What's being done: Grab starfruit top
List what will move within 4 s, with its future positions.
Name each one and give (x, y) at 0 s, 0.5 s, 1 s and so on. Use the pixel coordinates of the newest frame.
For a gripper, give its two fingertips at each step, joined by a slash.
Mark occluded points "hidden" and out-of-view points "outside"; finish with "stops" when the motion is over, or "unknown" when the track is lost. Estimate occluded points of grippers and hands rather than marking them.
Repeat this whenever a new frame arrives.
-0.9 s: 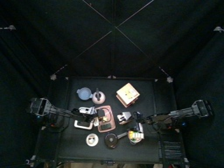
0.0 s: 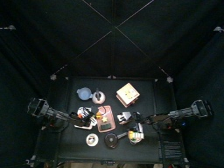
robot's left gripper: (93, 112)/(98, 118) (91, 114)/(96, 119) (91, 114)/(96, 119) (91, 113)/(96, 118) (91, 114)/(95, 118) (92, 113)/(96, 117) (96, 111)/(100, 117) (101, 109)/(104, 116) (101, 107)/(105, 114)

